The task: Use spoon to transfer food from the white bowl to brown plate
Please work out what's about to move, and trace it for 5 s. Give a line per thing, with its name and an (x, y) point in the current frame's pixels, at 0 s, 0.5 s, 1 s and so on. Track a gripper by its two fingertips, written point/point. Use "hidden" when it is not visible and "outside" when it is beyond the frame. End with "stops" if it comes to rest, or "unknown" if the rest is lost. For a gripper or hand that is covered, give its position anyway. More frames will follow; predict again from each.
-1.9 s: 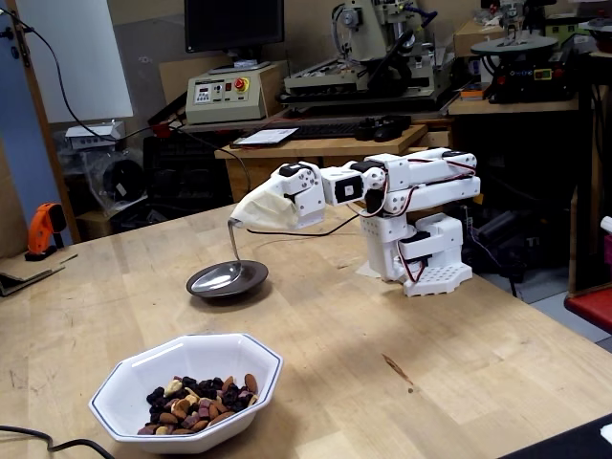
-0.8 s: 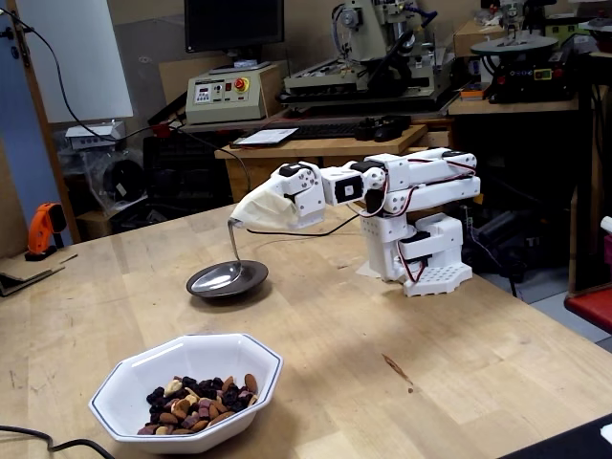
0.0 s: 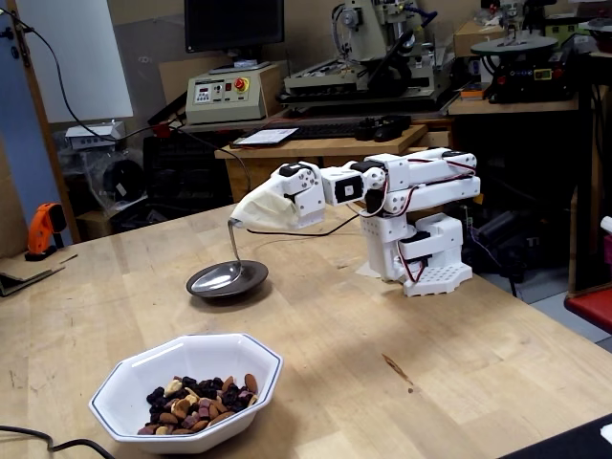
bent metal spoon: (225, 265) (225, 265) (225, 265) (225, 265) (225, 265) (225, 265) (227, 274) (213, 273) (194, 282) (159, 283) (156, 293)
white taped gripper: (232, 217)/(236, 225) (232, 217)/(236, 225) (232, 217)/(236, 225) (232, 217)/(236, 225) (232, 217)/(236, 225) (232, 217)/(236, 225) (228, 226)/(232, 234) (213, 224)/(217, 232) (201, 233)/(205, 242) (170, 235)/(173, 243) (167, 247)/(170, 256)

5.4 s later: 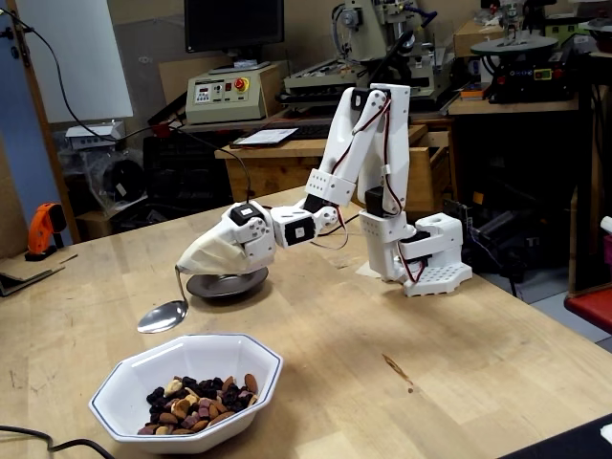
bent metal spoon: (171, 305) (170, 302) (195, 314) (209, 339) (201, 350) (188, 356) (186, 364) (192, 369) (199, 376) (217, 383) (229, 389)
white taped gripper: (180, 263)/(184, 272) (180, 259)/(184, 268) (210, 261)/(215, 270) (218, 287)/(223, 296) (214, 304)/(220, 312) (207, 317)/(214, 325) (208, 328)/(215, 336) (217, 337)/(224, 344) (225, 345)/(231, 353) (237, 348)/(243, 356) (241, 347)/(247, 355)

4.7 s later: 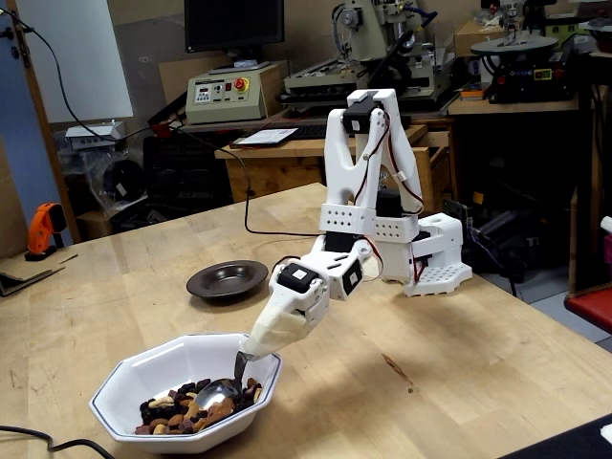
bent metal spoon: (225, 385) (232, 391) (208, 389) (199, 385) (156, 360) (162, 349) (148, 329) (123, 304) (118, 283) (121, 261) (148, 246)
portion of nuts and raisins: (199, 412) (205, 416) (188, 411) (184, 407) (146, 377) (152, 366) (136, 344) (111, 317) (108, 295) (113, 270) (141, 255)
white taped gripper: (242, 349)/(248, 358) (241, 345)/(246, 354) (206, 341)/(210, 350) (196, 336)/(201, 344) (161, 303)/(164, 312) (170, 291)/(174, 300) (161, 271)/(164, 280) (133, 254)/(137, 263) (129, 238)/(132, 247) (131, 220)/(134, 229) (154, 209)/(157, 217)

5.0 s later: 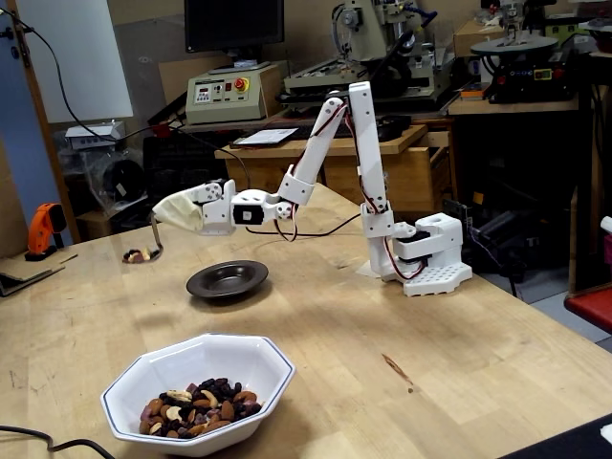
bent metal spoon: (148, 246) (168, 232) (192, 221) (203, 216) (204, 215) (208, 218) (217, 238) (223, 251) stops
portion of nuts and raisins: (141, 255) (161, 240) (184, 230) (195, 225) (197, 223) (202, 226) (212, 245) (218, 257) (221, 262) (217, 271) (219, 272)
white taped gripper: (154, 209)/(157, 217) (176, 195)/(179, 203) (201, 186)/(203, 193) (212, 181)/(214, 189) (213, 181)/(215, 188) (214, 185)/(216, 193) (217, 205)/(220, 213) (220, 219)/(223, 227) (222, 225)/(225, 232) (221, 229)/(225, 236) (221, 231)/(225, 238)

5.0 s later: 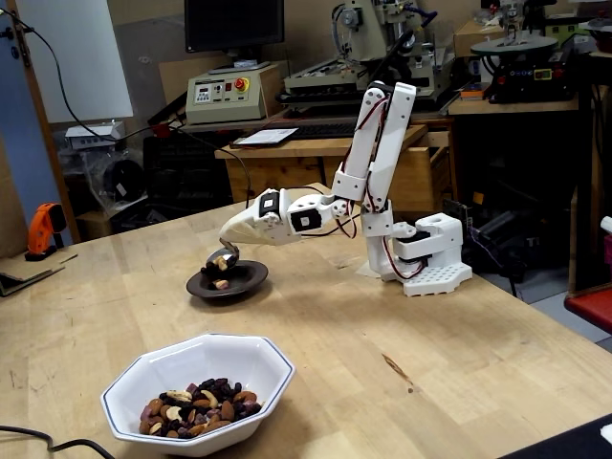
bent metal spoon: (225, 255) (226, 251) (226, 251) (198, 223) (144, 204) (129, 218) (137, 242) (152, 272) (164, 240) (183, 214) (200, 208)
white taped gripper: (221, 231)/(225, 238) (221, 232)/(225, 238) (221, 232)/(225, 238) (196, 205)/(200, 210) (158, 179)/(161, 186) (150, 178)/(153, 187) (156, 193)/(159, 203) (159, 222)/(163, 231) (172, 189)/(176, 198) (192, 162)/(196, 171) (210, 156)/(213, 165)

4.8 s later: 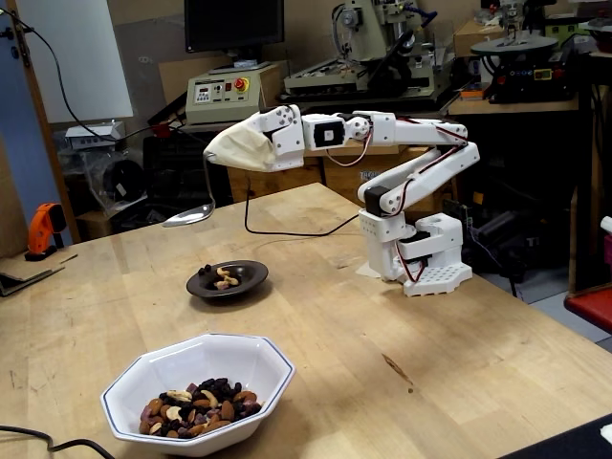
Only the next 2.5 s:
bent metal spoon: (196, 202) (205, 216) (214, 230) (214, 239) stops
white taped gripper: (207, 150)/(210, 159) (214, 165)/(218, 174) (222, 180)/(226, 189) (225, 190)/(229, 199) stops

